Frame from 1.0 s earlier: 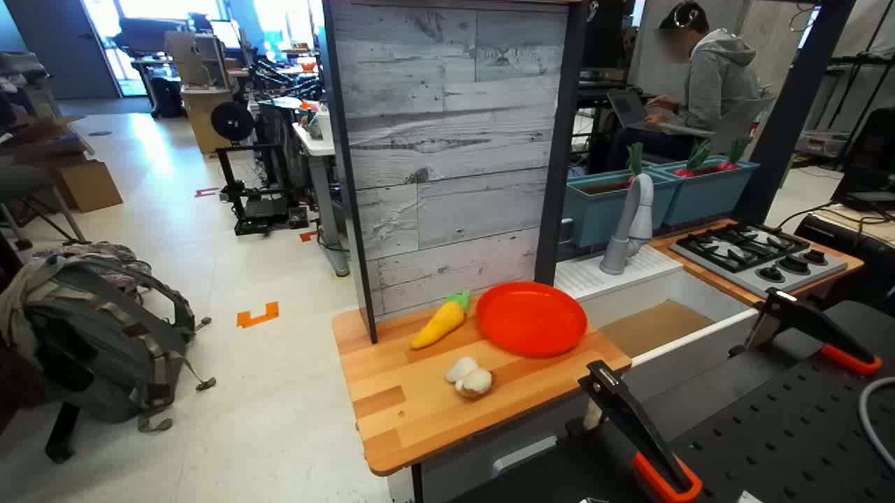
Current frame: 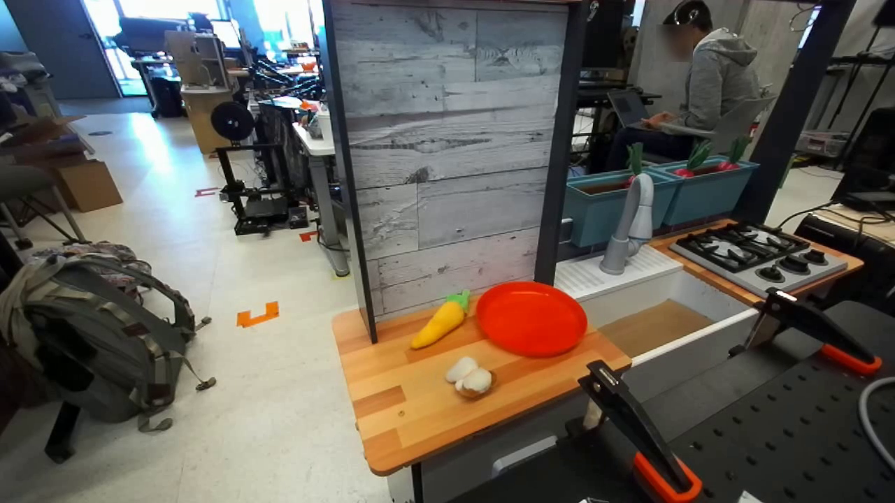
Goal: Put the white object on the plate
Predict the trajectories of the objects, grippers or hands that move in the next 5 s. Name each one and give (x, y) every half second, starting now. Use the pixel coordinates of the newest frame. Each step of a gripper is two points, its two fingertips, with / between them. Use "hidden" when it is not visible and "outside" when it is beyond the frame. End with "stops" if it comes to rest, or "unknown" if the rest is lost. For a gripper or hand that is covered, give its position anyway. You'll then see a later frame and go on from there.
white plush mushroom: (470, 377) (470, 377) (470, 377) (470, 377) (470, 377) (470, 378) (462, 379) (475, 359) (514, 317) (537, 297) (540, 300)
gripper: (894, 26)/outside (679, 148)/(602, 151) (585, 262)/(512, 274) (524, 320)/(458, 331) (491, 345)/(428, 355) (485, 373)/(426, 385) (467, 385)/(443, 391) (457, 373)/(450, 374) (501, 315)/(494, 316) (542, 307)/(535, 306) (549, 307)/(516, 302)

